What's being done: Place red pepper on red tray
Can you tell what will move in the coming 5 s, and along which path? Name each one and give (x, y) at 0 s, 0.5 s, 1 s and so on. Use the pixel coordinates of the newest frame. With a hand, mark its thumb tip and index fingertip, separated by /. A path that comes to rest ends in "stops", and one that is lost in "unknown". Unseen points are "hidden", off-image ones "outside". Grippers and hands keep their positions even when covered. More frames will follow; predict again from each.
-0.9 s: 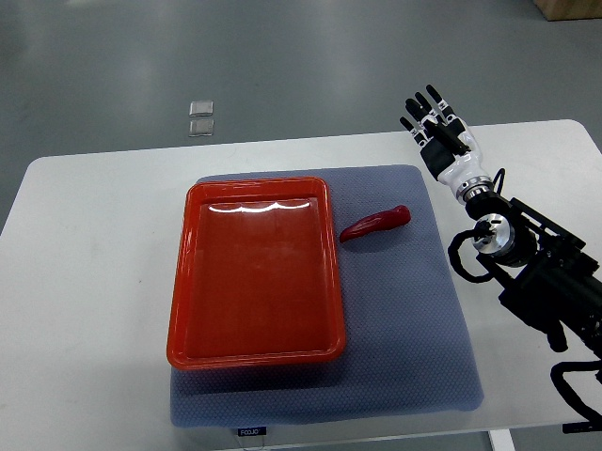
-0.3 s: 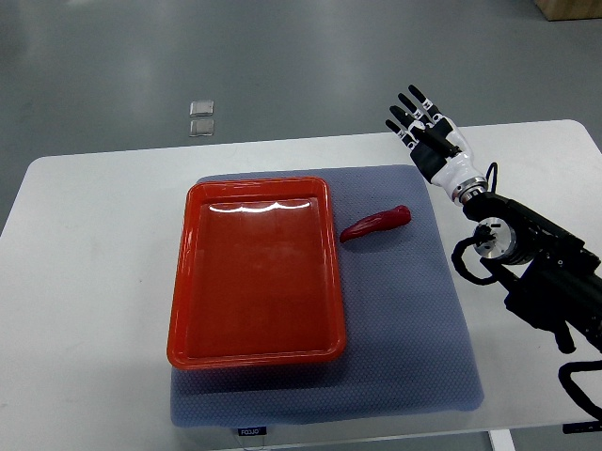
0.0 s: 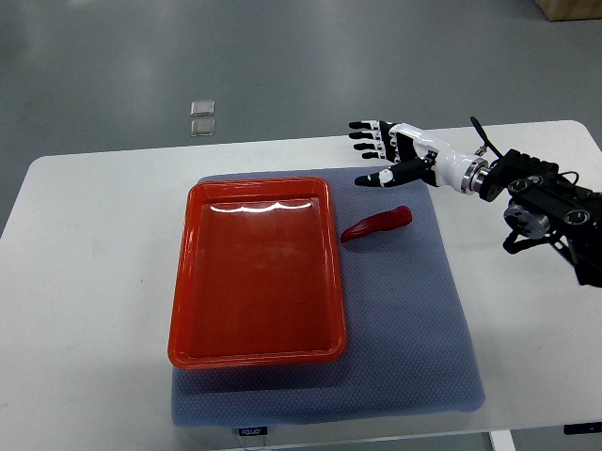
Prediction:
red pepper: (376, 223) (376, 223) (376, 223) (378, 226) (374, 227) (374, 193) (304, 195) (269, 225) (261, 251) (268, 260) (267, 260)
black and white robot hand: (357, 181)/(350, 125) (383, 223)/(358, 175) (400, 243)/(370, 202) (404, 238)/(384, 215) (397, 234)/(380, 216) (396, 200)/(380, 181) (327, 200)/(309, 181) (292, 230)/(274, 211) (282, 251)/(259, 231) (300, 228)/(274, 201) (345, 143)/(334, 98)

